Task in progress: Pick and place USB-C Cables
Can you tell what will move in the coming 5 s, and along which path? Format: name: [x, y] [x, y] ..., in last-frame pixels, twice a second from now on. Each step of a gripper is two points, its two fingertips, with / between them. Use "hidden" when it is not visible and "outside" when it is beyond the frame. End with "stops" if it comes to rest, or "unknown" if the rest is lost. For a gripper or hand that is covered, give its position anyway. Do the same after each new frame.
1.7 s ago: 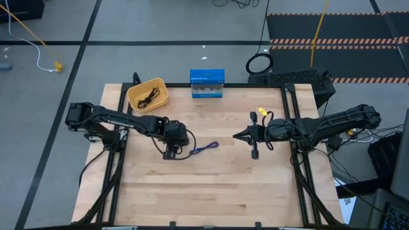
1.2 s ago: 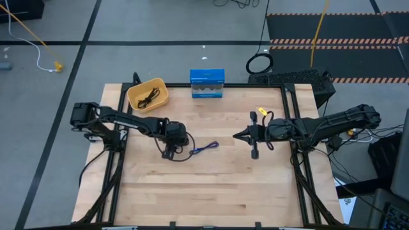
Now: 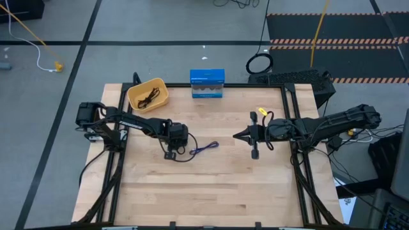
black coiled USB-C cable: [175, 144] [173, 141] [170, 137] [167, 133] hidden hidden hidden hidden [139, 74] [142, 79] [146, 88]
robot's left gripper: [180, 144]/[180, 146] [176, 143]/[176, 144] [177, 138]/[177, 140] [172, 133]/[172, 135] [158, 130]/[157, 131] [152, 127]/[151, 129] [151, 113]/[151, 115] [142, 93]/[143, 95] [141, 84]/[142, 85] [147, 86]/[148, 87] [151, 93]/[152, 94]

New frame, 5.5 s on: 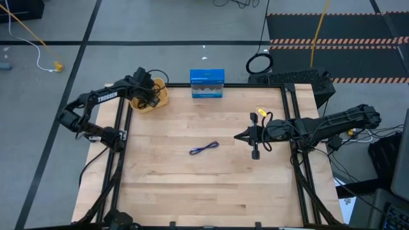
robot's left gripper: [150, 94]/[151, 95] [148, 92]/[152, 95] [154, 95]/[157, 99] [162, 120]/[162, 121] [169, 133]/[169, 133] [173, 134]/[173, 134] [175, 136]/[175, 137] stops
robot's right gripper: [234, 138]/[234, 137] [234, 138]/[234, 137] [234, 138]/[234, 137] [231, 137]/[231, 136] [222, 134]/[222, 134] [215, 134]/[215, 134] [209, 141]/[209, 140] [209, 148]/[209, 141] [207, 152]/[206, 144] [207, 149]/[207, 146] [207, 148]/[207, 146]

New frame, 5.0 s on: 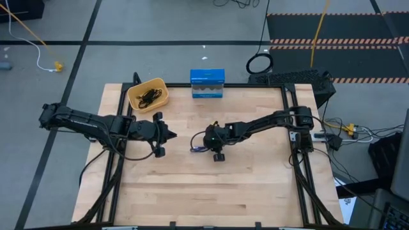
purple coiled USB-C cable: [205, 148] [205, 145] [213, 146] [222, 147] [230, 148] [232, 139] [235, 131] [232, 131] [220, 139] [209, 144] [209, 144]
robot's left gripper: [177, 135]/[177, 136] [177, 135]/[177, 136] [179, 134]/[179, 135] [179, 136]/[179, 137] [179, 139]/[179, 140] [184, 136]/[184, 137] [187, 135]/[187, 136] [204, 142]/[203, 146] [214, 139]/[213, 150] [214, 137]/[214, 148] [214, 138]/[214, 147]
robot's right gripper: [207, 148]/[207, 146] [207, 146]/[207, 145] [214, 145]/[214, 144] [226, 147]/[226, 146] [234, 148]/[234, 147] [235, 135]/[235, 133] [236, 132]/[236, 131] [232, 135]/[233, 133] [222, 140]/[222, 139] [212, 146]/[212, 144] [212, 145]/[212, 144]

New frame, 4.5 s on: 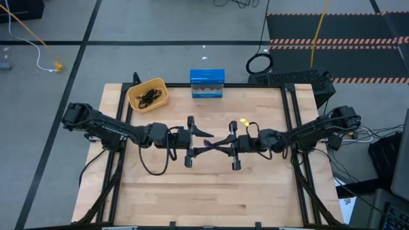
purple coiled USB-C cable: [209, 144] [209, 144] [209, 144] [207, 145] [203, 148] [178, 140] [166, 131] [158, 125] [152, 130] [149, 125] [146, 109]
robot's left gripper: [214, 137]/[214, 148] [214, 138]/[214, 147] [214, 144]/[213, 146] [213, 146]/[213, 147] [206, 149]/[206, 150] [179, 142]/[179, 143] [163, 122]/[163, 123] [162, 128]/[162, 129] [150, 132]/[150, 133] [150, 128]/[150, 129] [150, 105]/[150, 106]
robot's right gripper: [212, 146]/[212, 144] [212, 145]/[212, 144] [212, 144]/[212, 143] [212, 145]/[212, 142] [221, 146]/[220, 138] [232, 147]/[231, 139] stops

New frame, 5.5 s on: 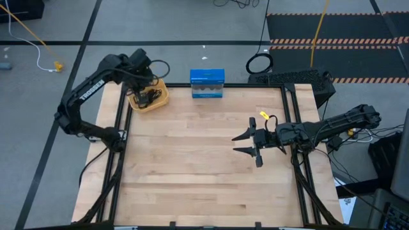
robot's left gripper: [142, 88]/[142, 89] [145, 83]/[145, 84] [151, 85]/[151, 85] [147, 88]/[147, 89] [147, 87]/[148, 89] [150, 86]/[153, 90] [157, 110]/[158, 111] [157, 130]/[157, 130] [166, 142]/[166, 142] stops
robot's right gripper: [233, 147]/[232, 139] [233, 147]/[232, 140] [233, 148]/[232, 141] [234, 150]/[233, 142] [234, 150]/[233, 142] [234, 149]/[233, 142] [233, 146]/[232, 138] [232, 142]/[231, 134] [233, 141]/[233, 135] [233, 137]/[233, 137] [233, 135]/[233, 135]

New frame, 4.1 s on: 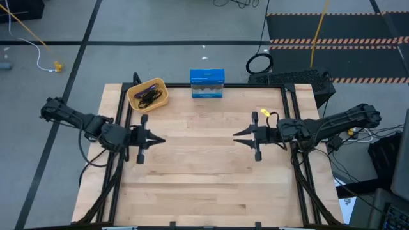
robot's right gripper: [233, 140]/[233, 136] [233, 136]/[233, 136] [233, 136]/[233, 135] [236, 135]/[236, 135] [243, 133]/[243, 133] [247, 133]/[247, 133] [249, 133]/[249, 133] [250, 133]/[250, 133] [255, 132]/[255, 132] stops

